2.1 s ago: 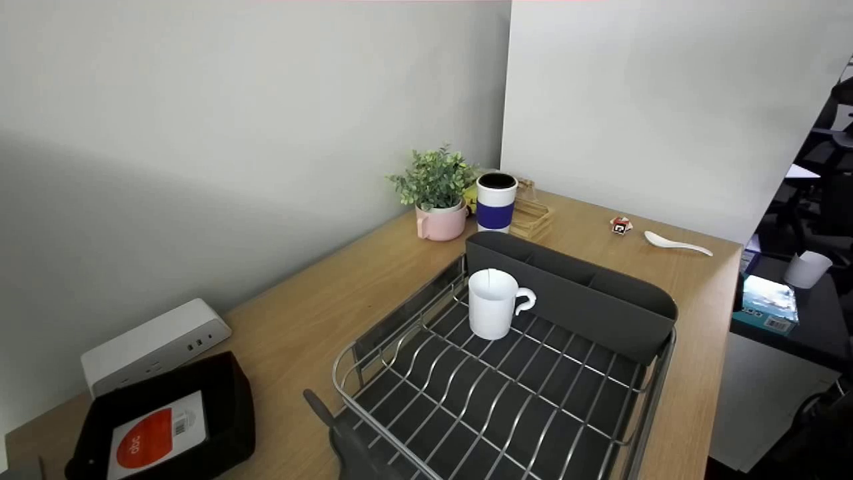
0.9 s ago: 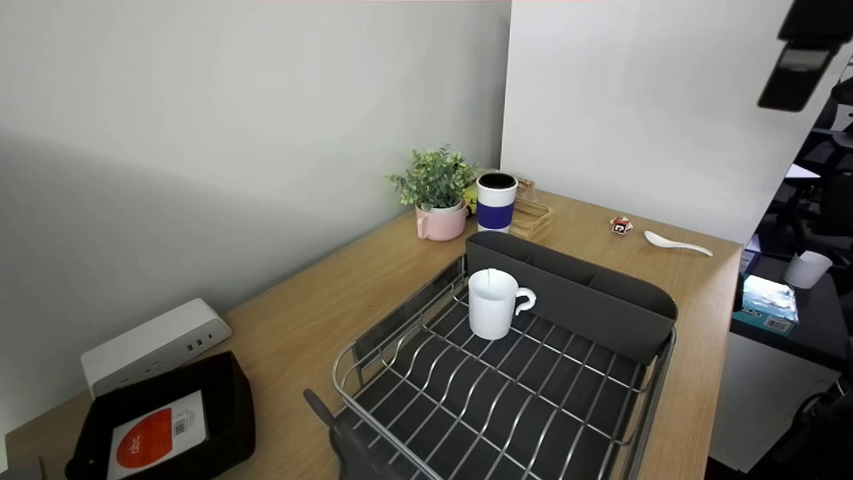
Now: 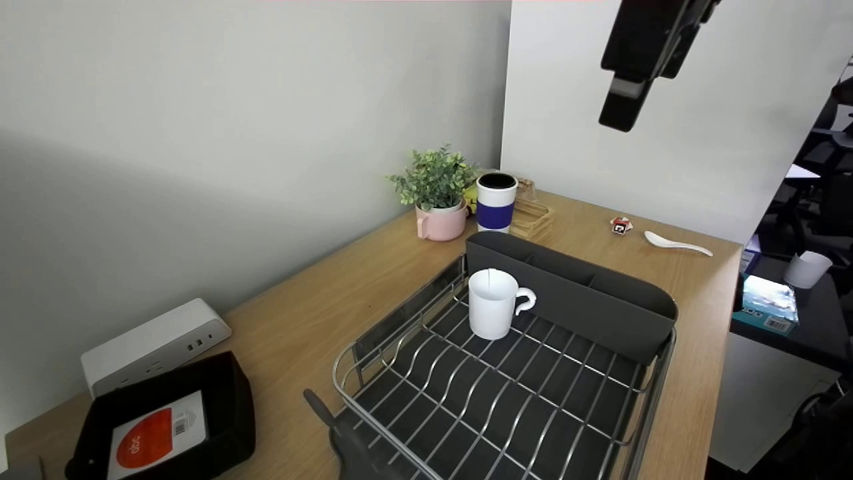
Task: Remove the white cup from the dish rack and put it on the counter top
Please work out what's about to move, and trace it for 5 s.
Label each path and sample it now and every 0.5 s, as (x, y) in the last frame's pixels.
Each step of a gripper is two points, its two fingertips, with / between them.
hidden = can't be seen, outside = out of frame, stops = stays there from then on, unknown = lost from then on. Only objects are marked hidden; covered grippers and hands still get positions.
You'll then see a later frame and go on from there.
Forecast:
gripper: (654, 72)/(614, 120) (619, 103)/(587, 149) (528, 194)/(502, 236) (494, 222)/(465, 264) (499, 219)/(468, 255) (500, 224)/(473, 255) (501, 231)/(483, 264) (501, 234)/(485, 267) (477, 234)/(464, 266) (457, 261)/(446, 295) (452, 272)/(437, 306)

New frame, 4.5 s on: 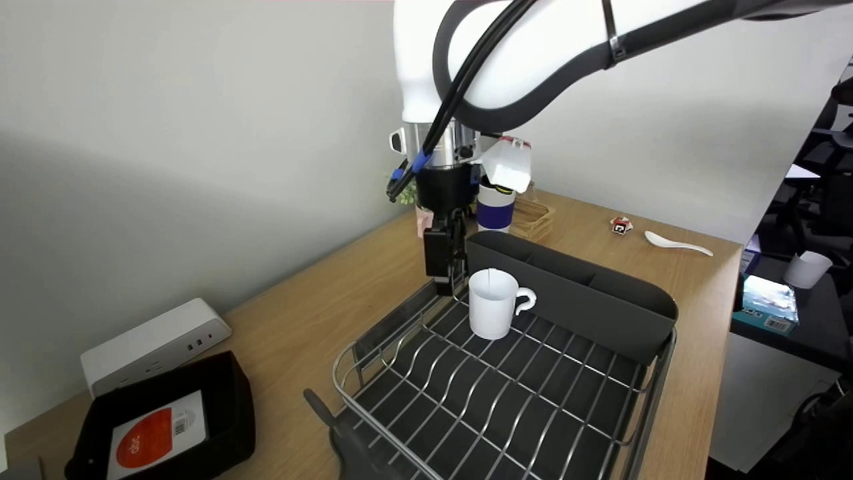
white cup with handle: (494, 304) (494, 304) (494, 304) (494, 304) (494, 304) (494, 304) (491, 304) (488, 303) (484, 303) (482, 293) (480, 283)
gripper: (457, 259)/(447, 293) (453, 273)/(439, 307) (454, 278)/(434, 313) (465, 280)/(441, 315) (488, 279)/(463, 315) (497, 283)/(475, 319) (484, 285)/(474, 324) (468, 283)/(462, 321) (464, 300)/(460, 320) (463, 311)/(463, 313) (467, 305)/(467, 306)

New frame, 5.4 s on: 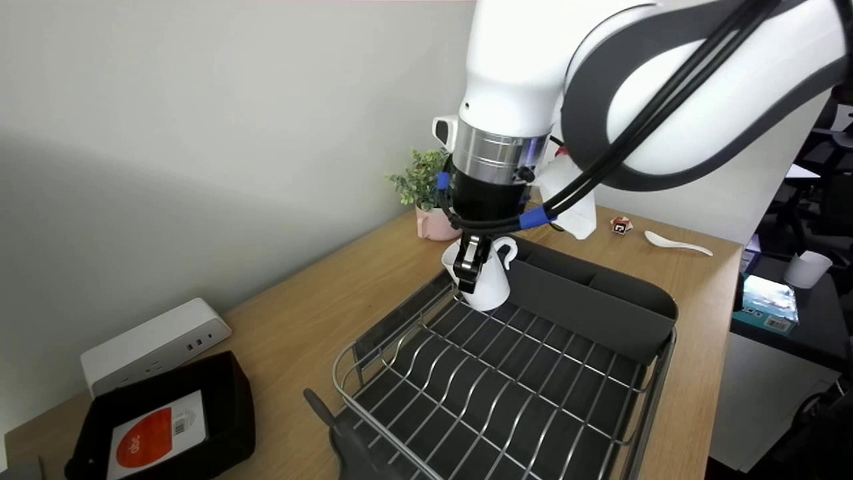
white cup with handle: (478, 275) (486, 239) (493, 204) (499, 177) (503, 165) (520, 138) (530, 152) (550, 164) (559, 180) (548, 196) (545, 202)
gripper: (466, 289)/(466, 290) (458, 241)/(458, 242) (469, 192)/(469, 193) (481, 186)/(481, 187) (484, 169)/(483, 170) (501, 134)/(500, 134) (508, 147)/(507, 147) (533, 160)/(532, 160) (541, 176)/(540, 176) (526, 196)/(525, 195) (523, 196)/(522, 196)

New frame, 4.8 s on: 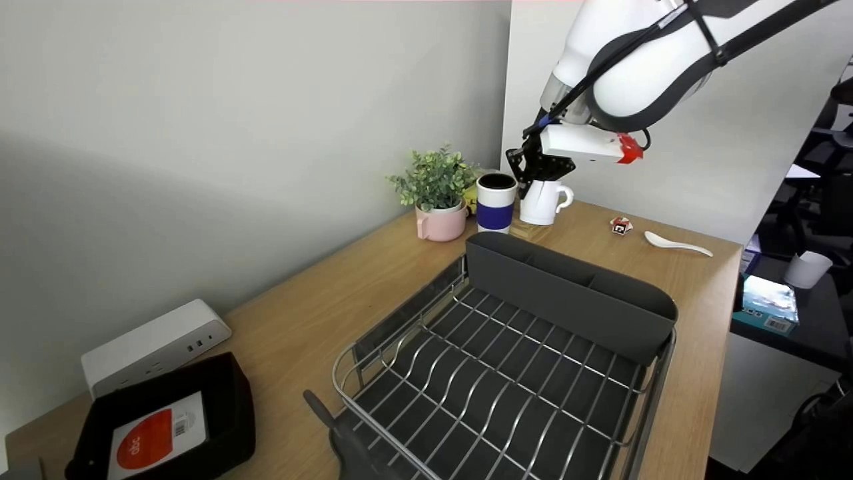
white cup with handle: (542, 200) (550, 205) (580, 225) (589, 232) (596, 236) (577, 234) (558, 232) (554, 227) (561, 232) stops
gripper: (523, 196)/(522, 196) (529, 200)/(528, 200) (562, 223)/(561, 223) (583, 240)/(582, 240) (580, 237)/(579, 237) (551, 228)/(550, 227) (537, 225)/(535, 225) (540, 224)/(538, 224) (547, 228)/(545, 228) (552, 233)/(542, 231) (566, 239)/(534, 234)

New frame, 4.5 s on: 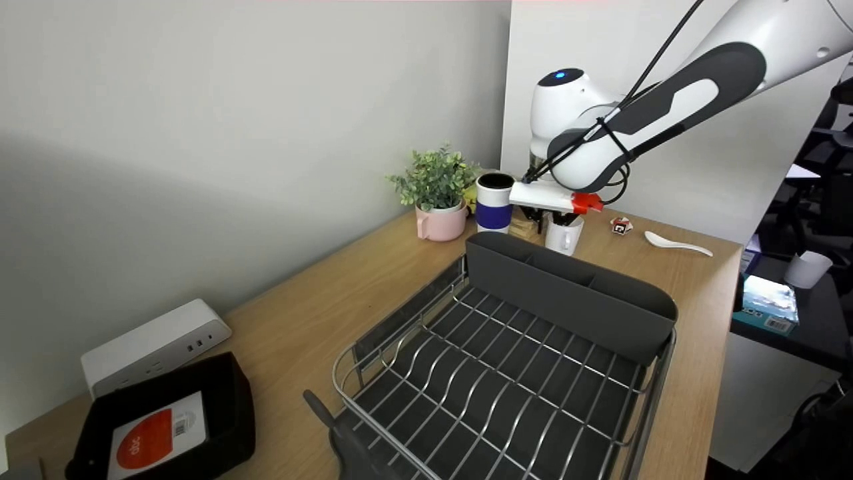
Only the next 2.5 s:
gripper: (553, 233)/(541, 231) (567, 239)/(534, 233) (578, 221)/(538, 209) (594, 192)/(552, 177) (605, 172)/(562, 155) (605, 174)/(562, 158)

